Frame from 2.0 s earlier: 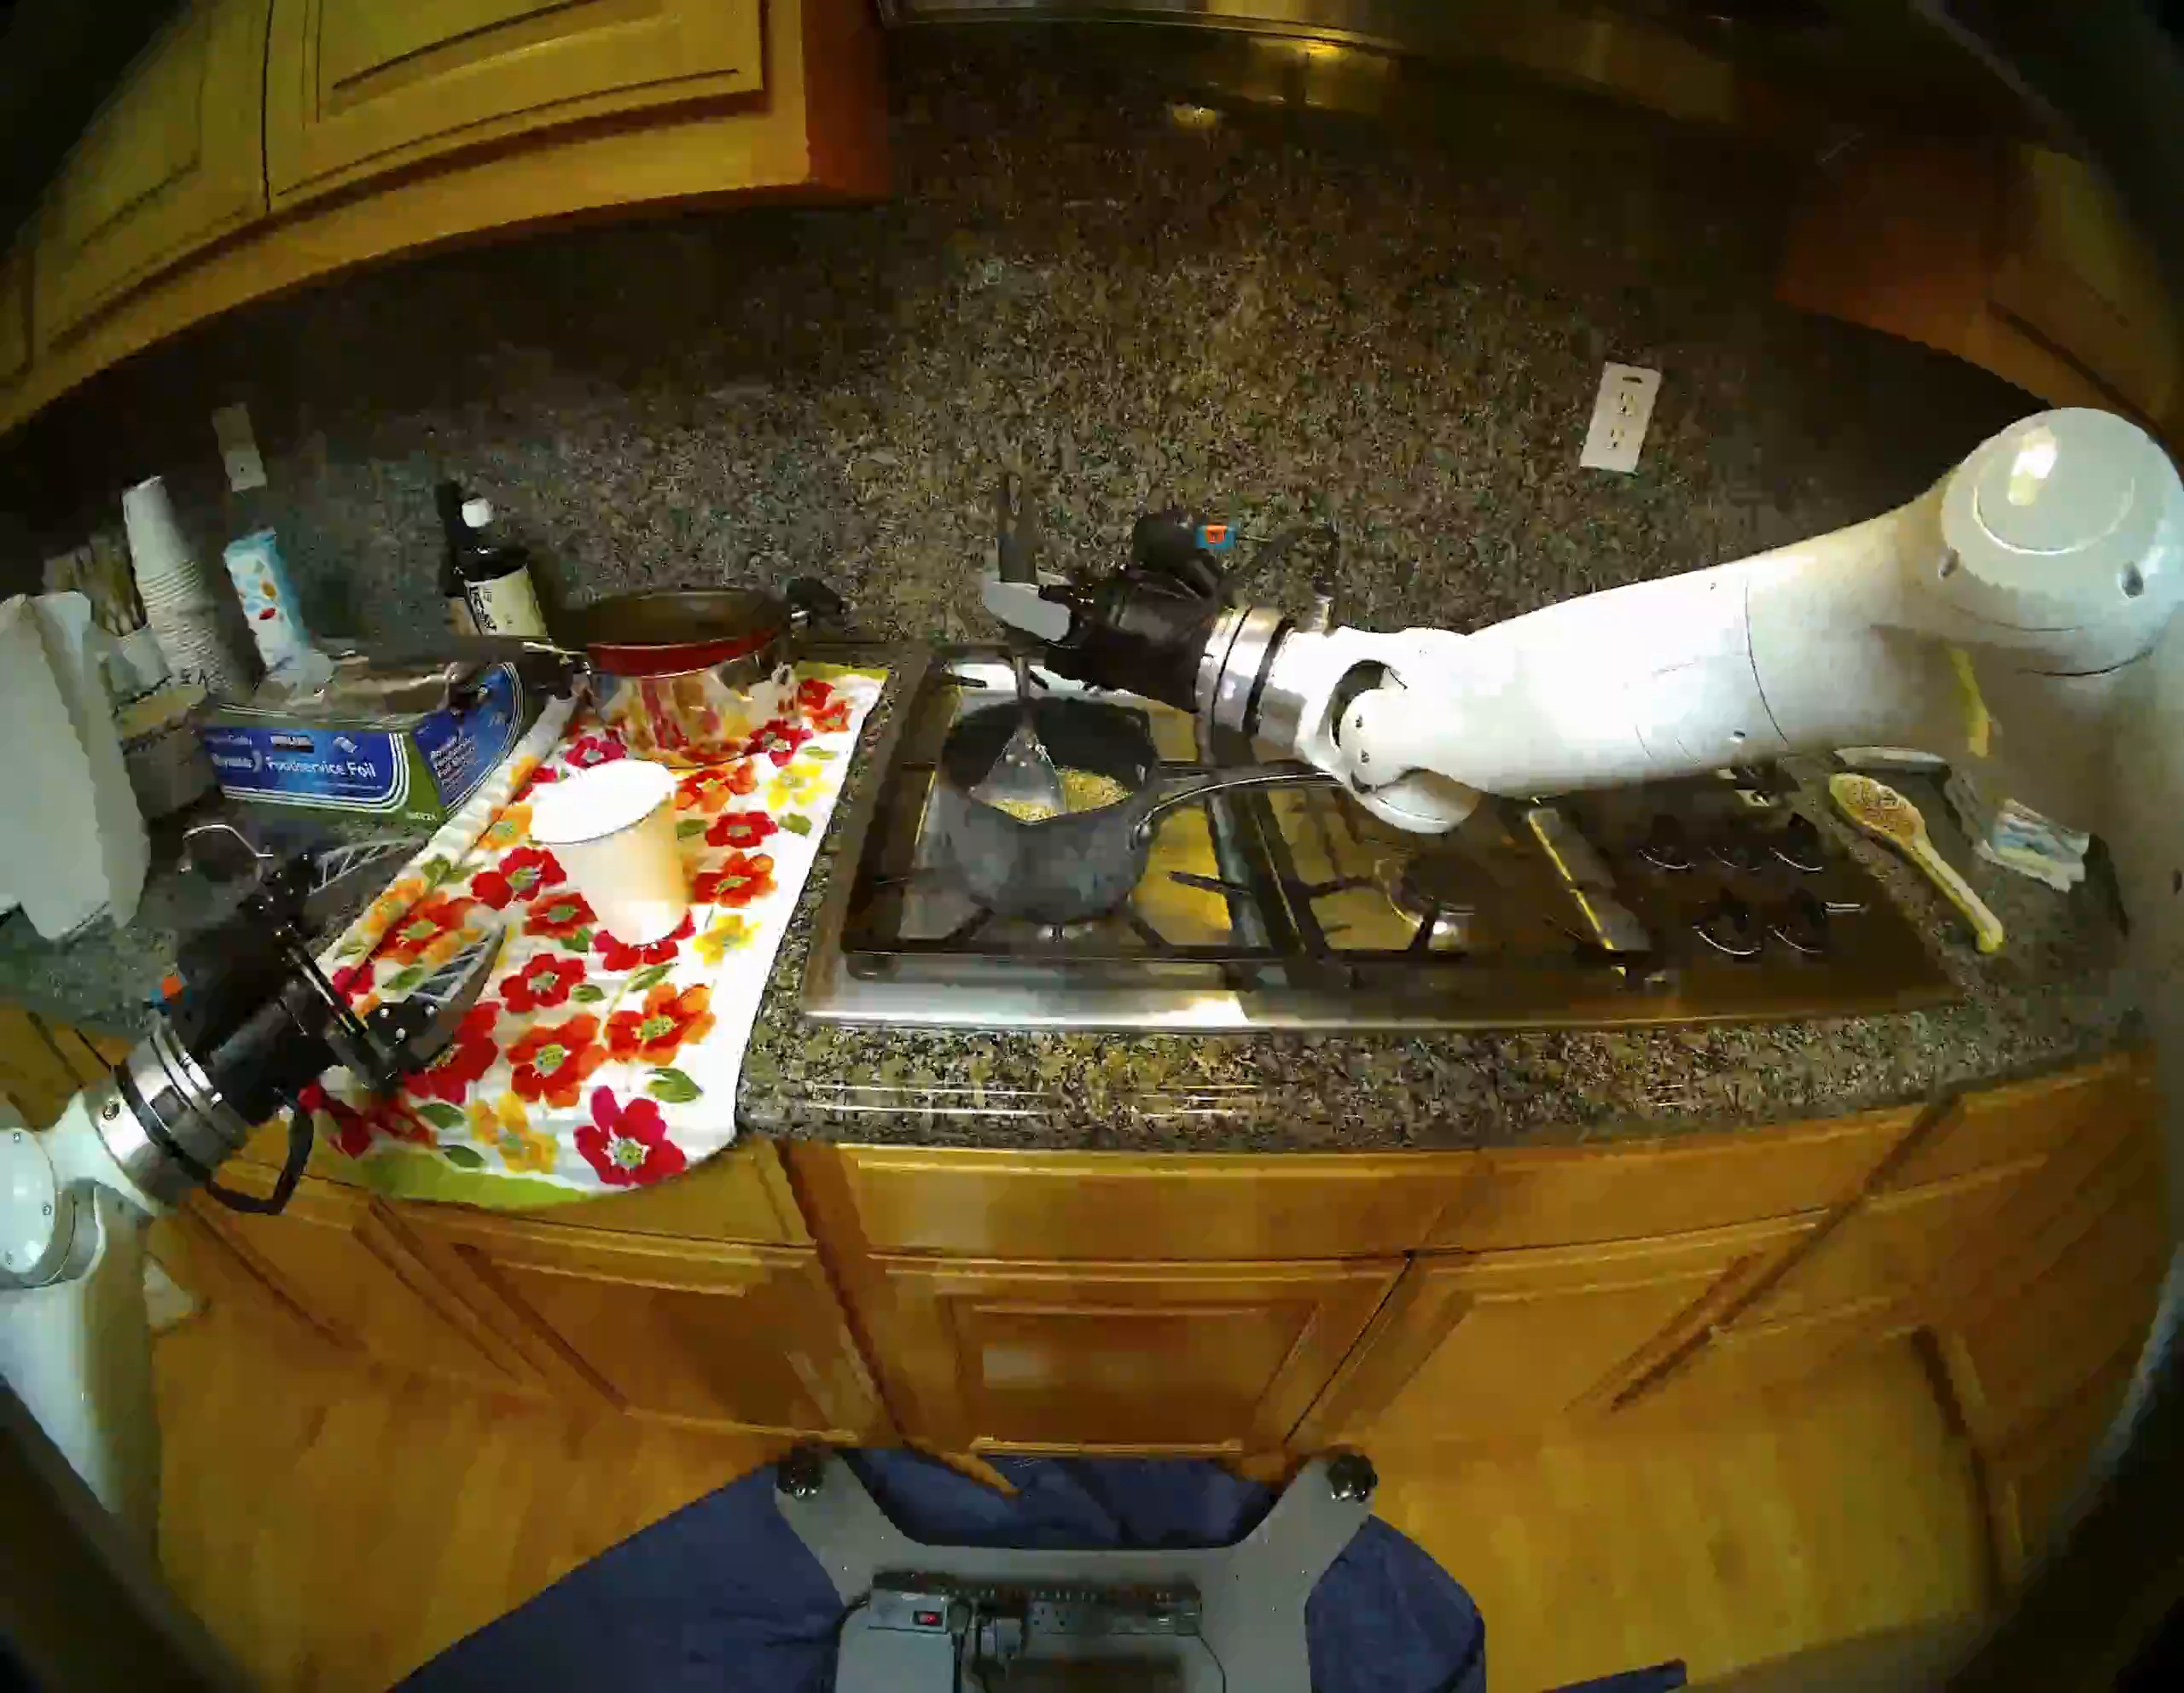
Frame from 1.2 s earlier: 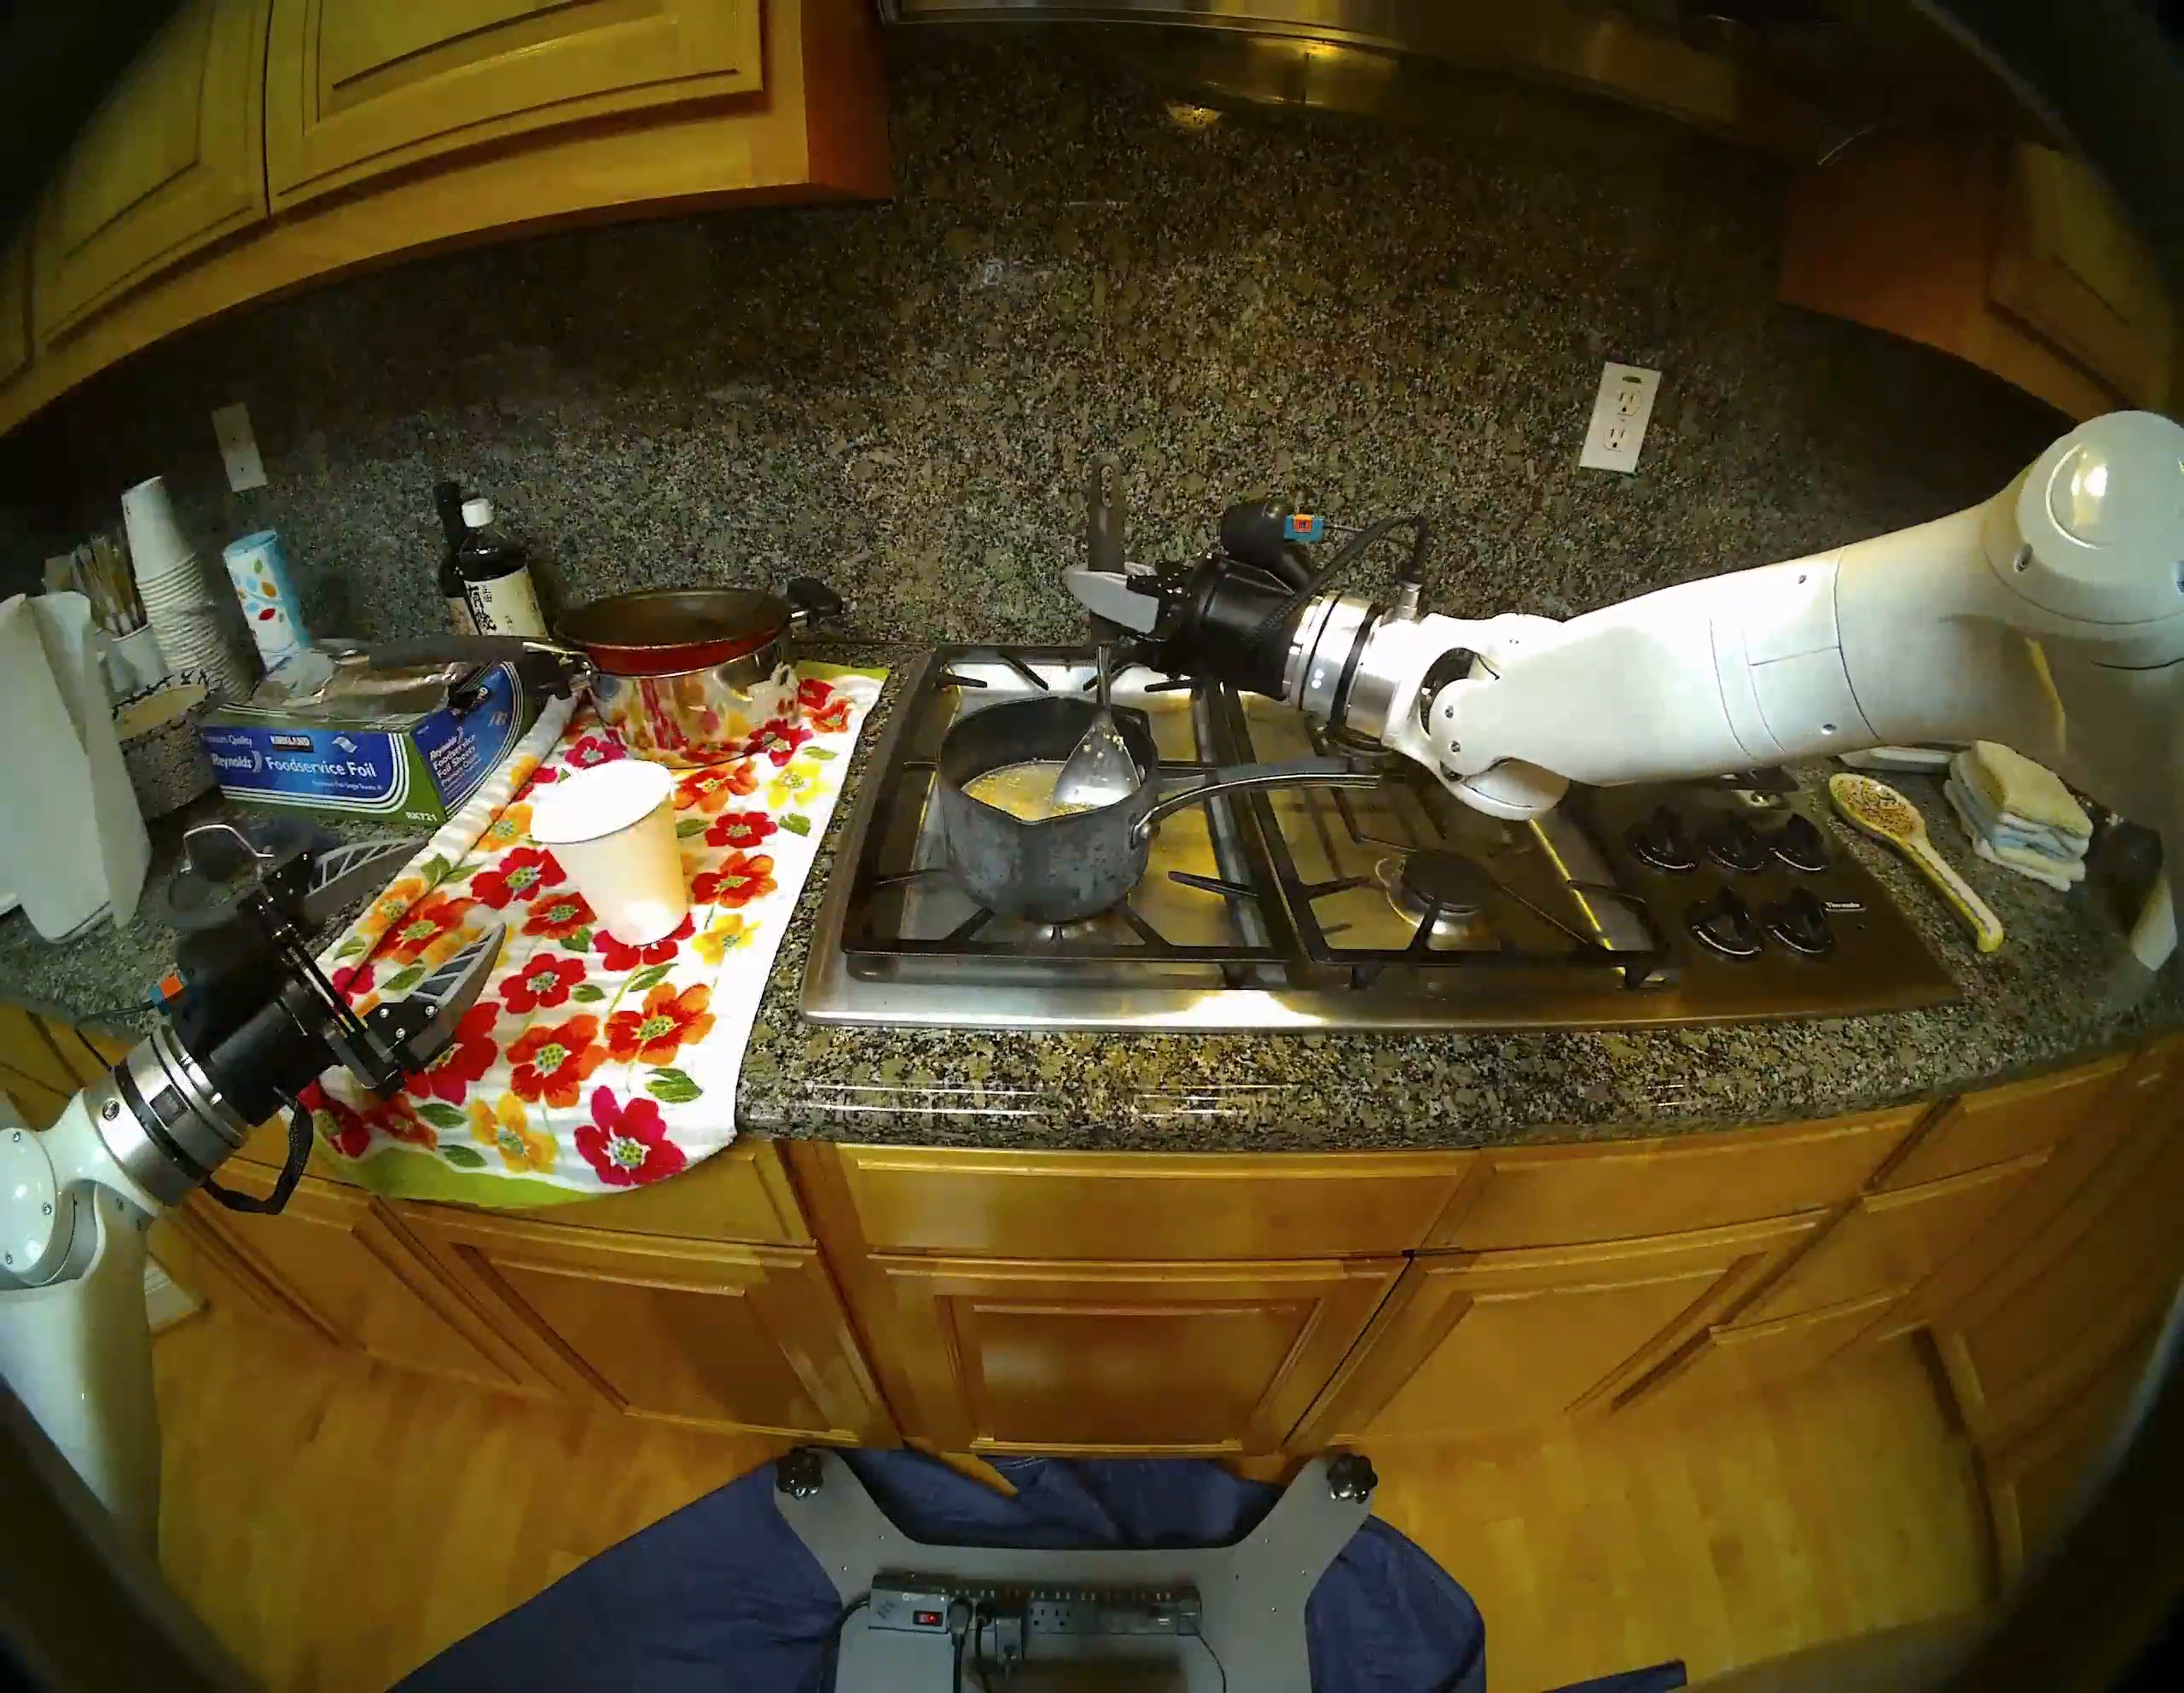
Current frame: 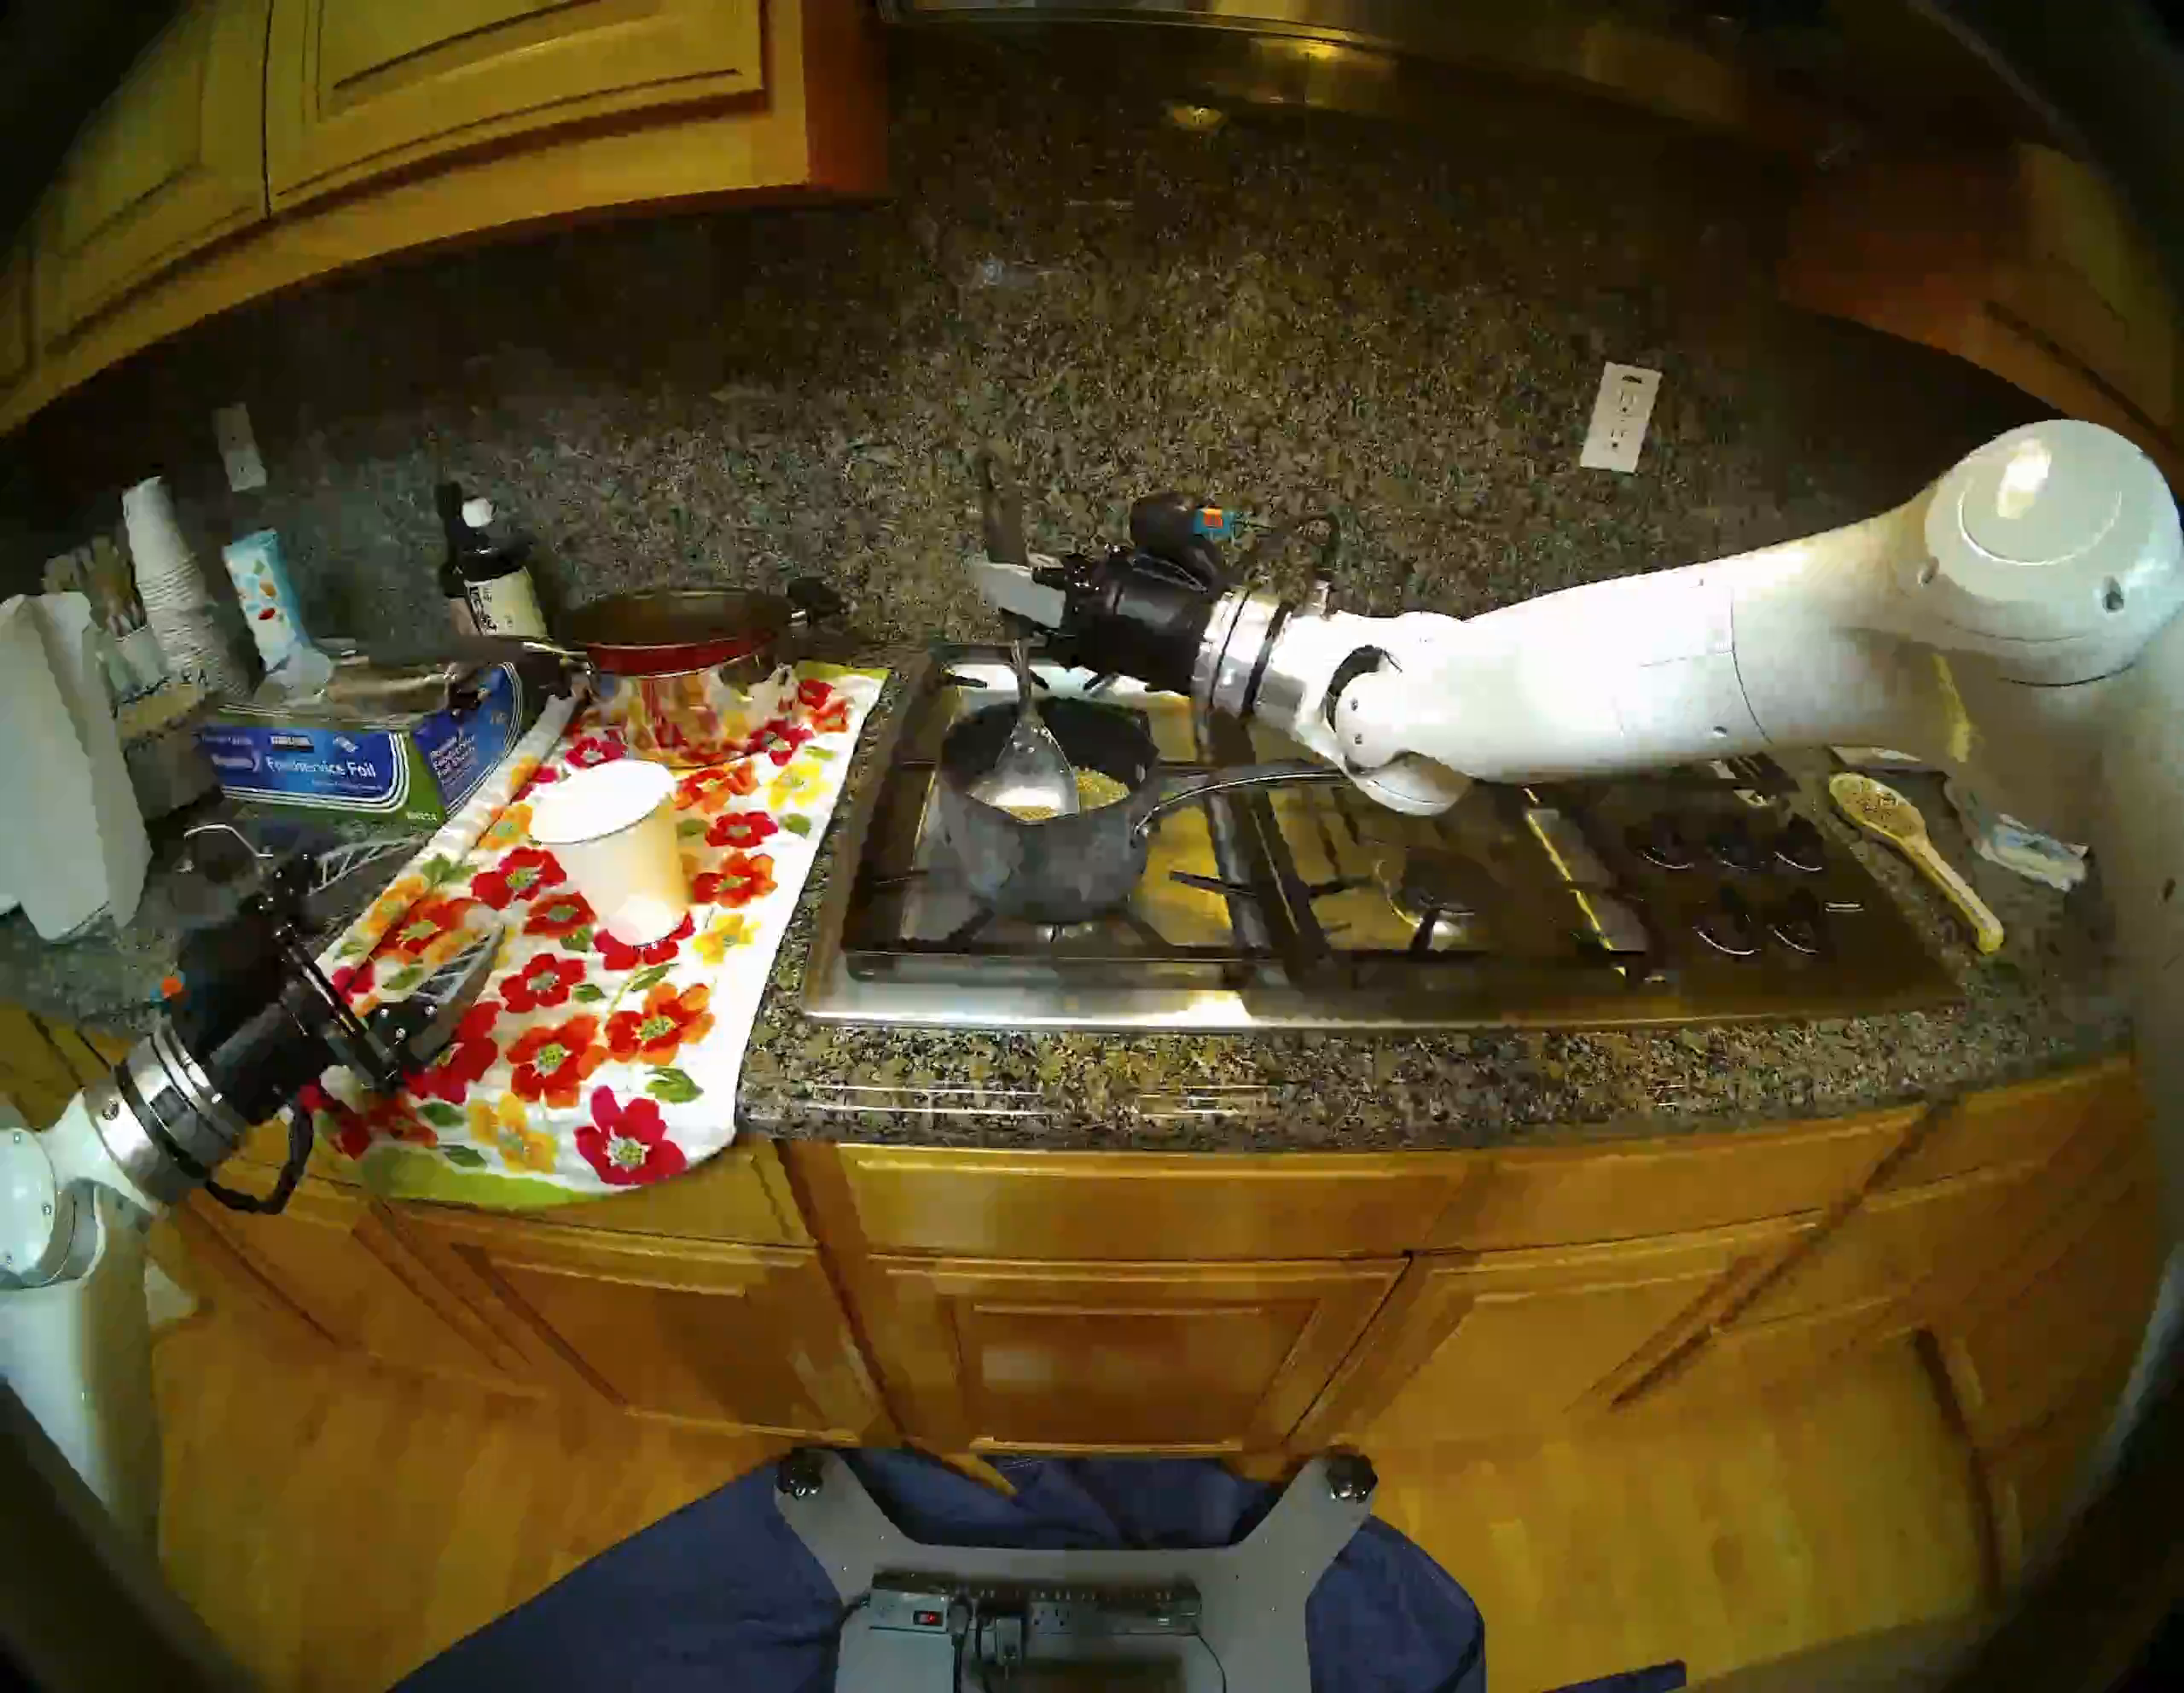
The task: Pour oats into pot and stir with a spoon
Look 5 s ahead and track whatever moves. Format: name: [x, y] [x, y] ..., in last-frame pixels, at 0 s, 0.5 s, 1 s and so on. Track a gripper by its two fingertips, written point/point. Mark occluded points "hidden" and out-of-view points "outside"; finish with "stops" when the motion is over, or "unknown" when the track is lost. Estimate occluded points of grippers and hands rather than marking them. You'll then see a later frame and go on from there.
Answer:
metal spoon with dark handle: [1017, 662] [1068, 671] [1092, 661] [1046, 654] [996, 657] [1037, 676] [1089, 674] [1072, 667] [1017, 659] [1024, 672] [1078, 676]
robot's right gripper: [1022, 577]/[1020, 579] [1070, 598]/[1068, 600] [1109, 578]/[1107, 580] [1052, 570]/[1051, 571] [983, 575]/[982, 576] [1058, 619]/[1056, 620] [1116, 598]/[1115, 600] [1091, 593]/[1090, 594] [1018, 574]/[1017, 575] [1028, 607]/[1027, 608] [1093, 606]/[1092, 608]

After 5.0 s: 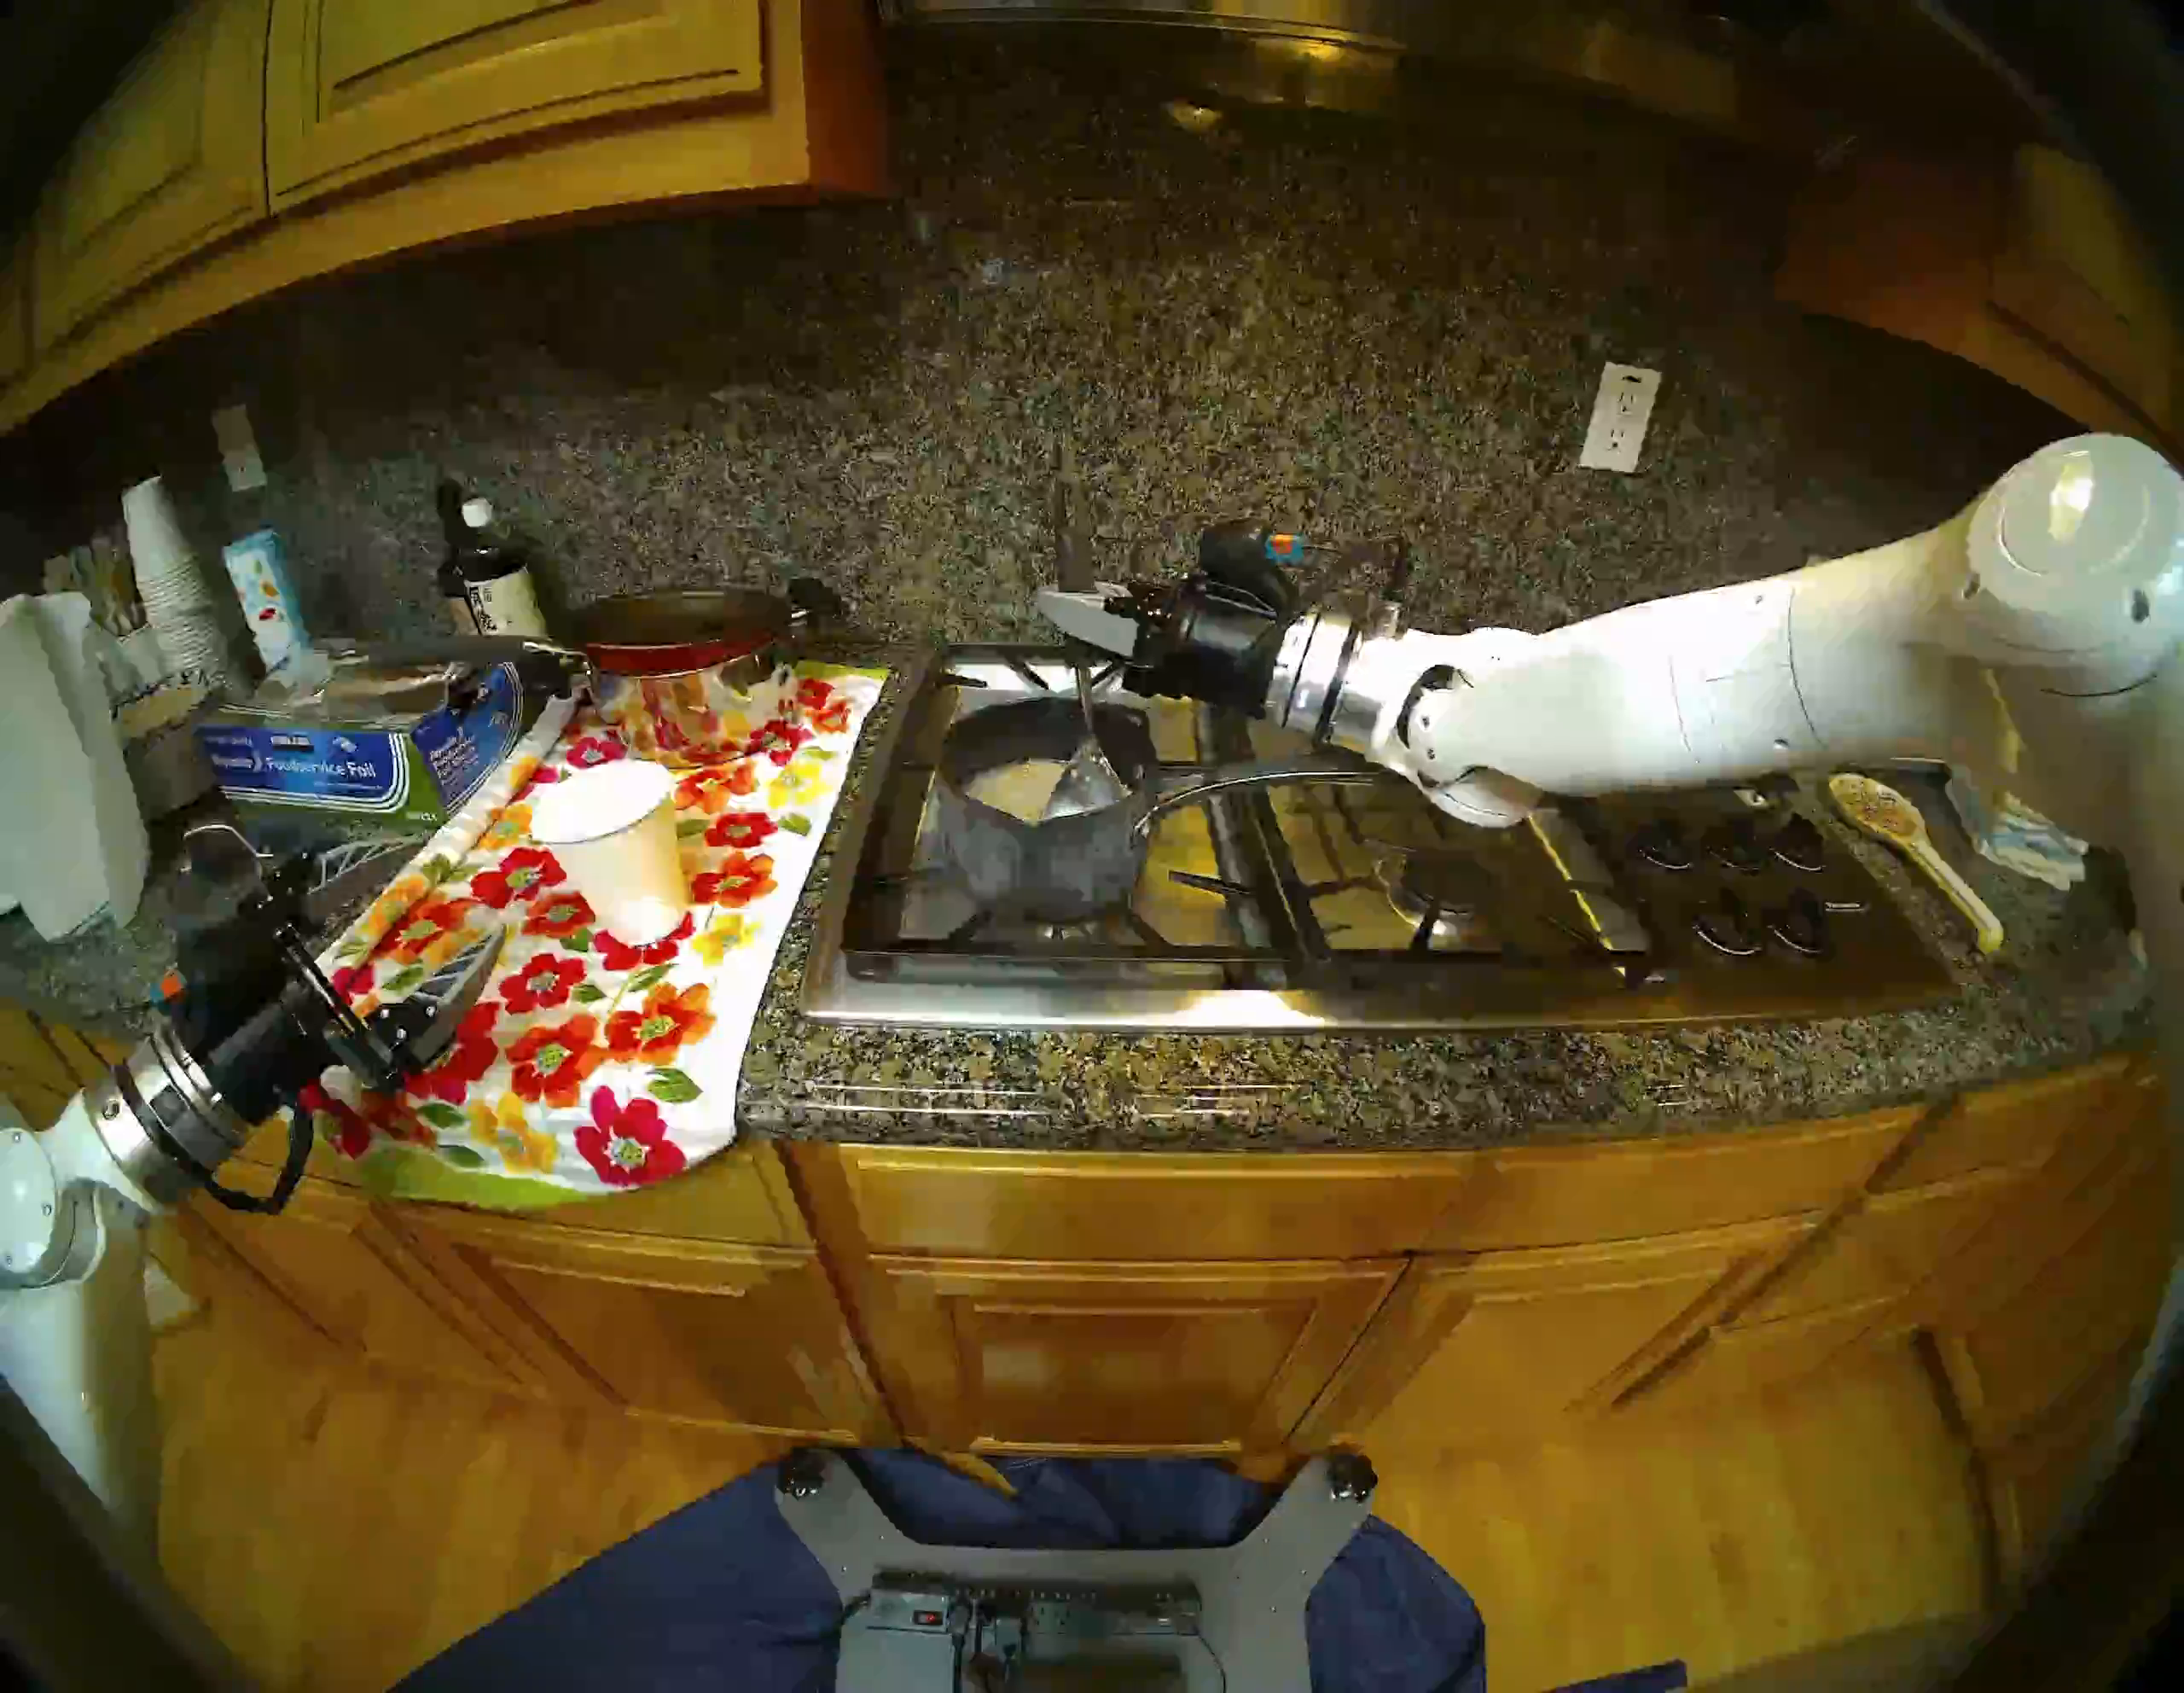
robot's right gripper: [1093, 606]/[1092, 608] [1088, 601]/[1087, 602] [1081, 613]/[1080, 614] [1104, 612]/[1102, 612] [1113, 616]/[1112, 616] [1116, 624]/[1114, 623] [1106, 634]/[1105, 634] [1100, 636]/[1099, 636] [1100, 642]/[1098, 642] [1101, 651]/[1100, 652] [1128, 668]/[1088, 672]

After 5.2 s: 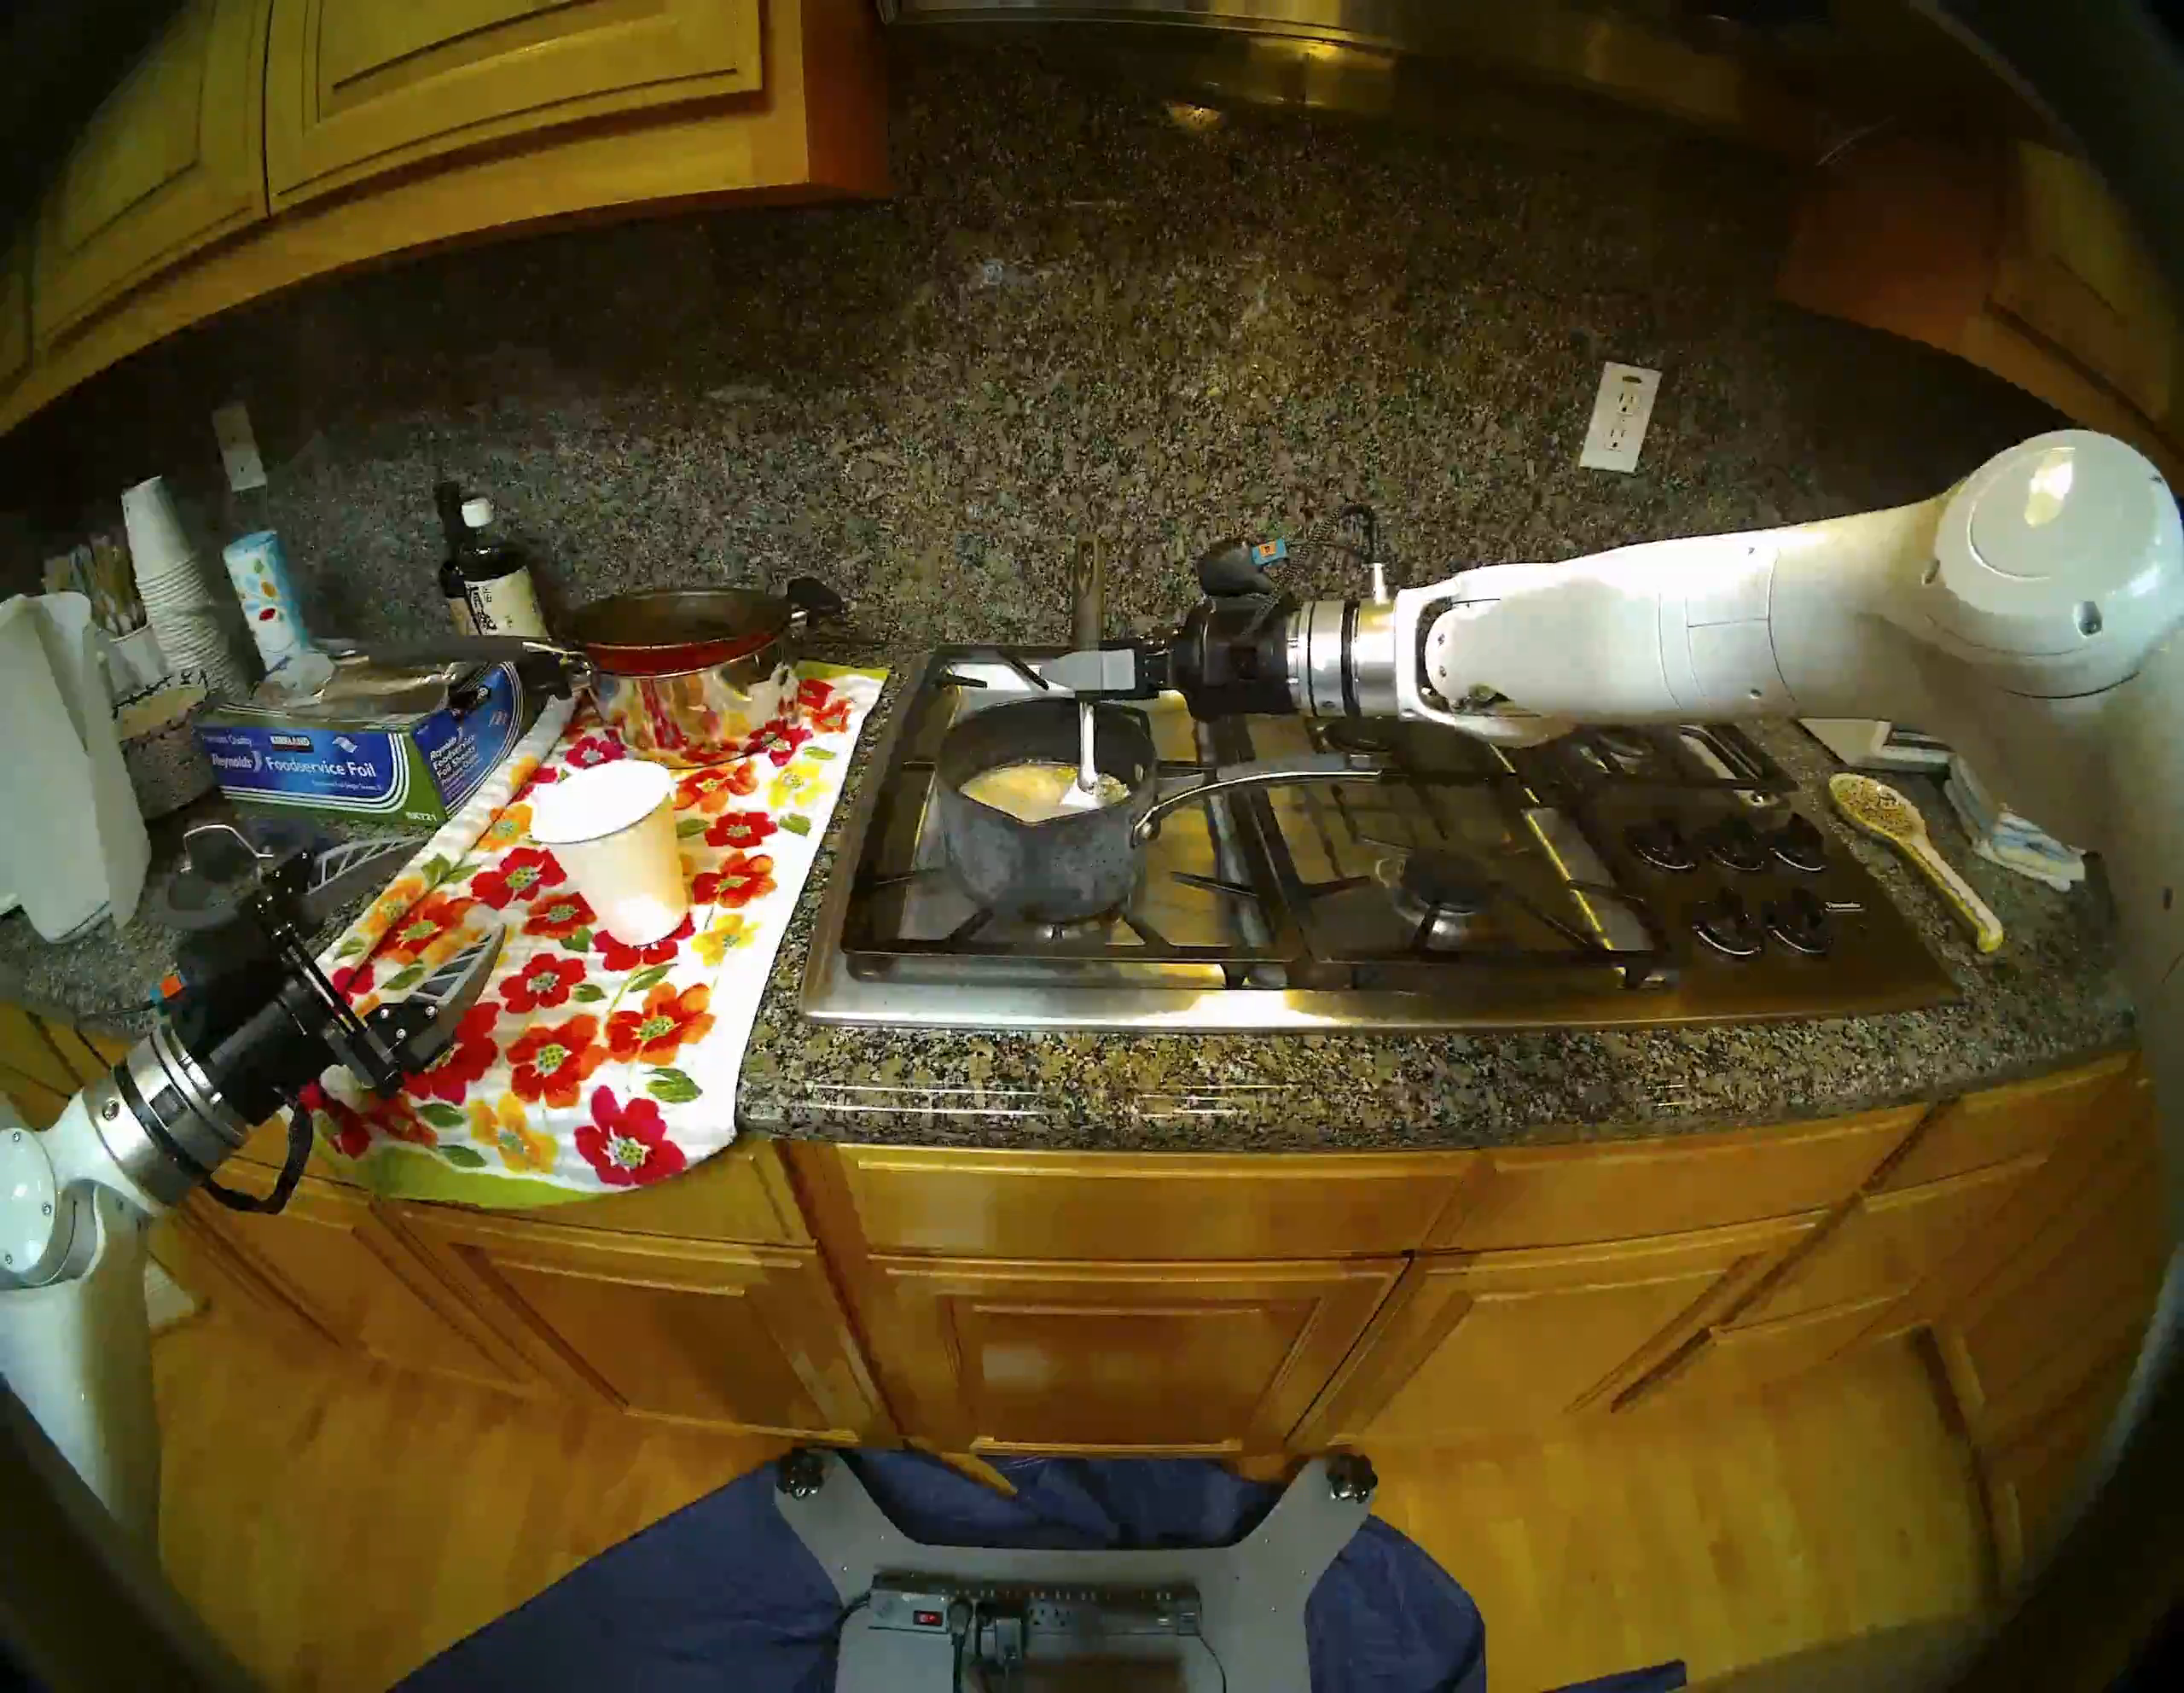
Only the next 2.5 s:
robot's right gripper: [1133, 667]/[1094, 670] [1158, 661]/[1120, 664] [1190, 642]/[1155, 645] [1213, 619]/[1179, 617] [1236, 579]/[1200, 576] [1254, 529]/[1214, 524]

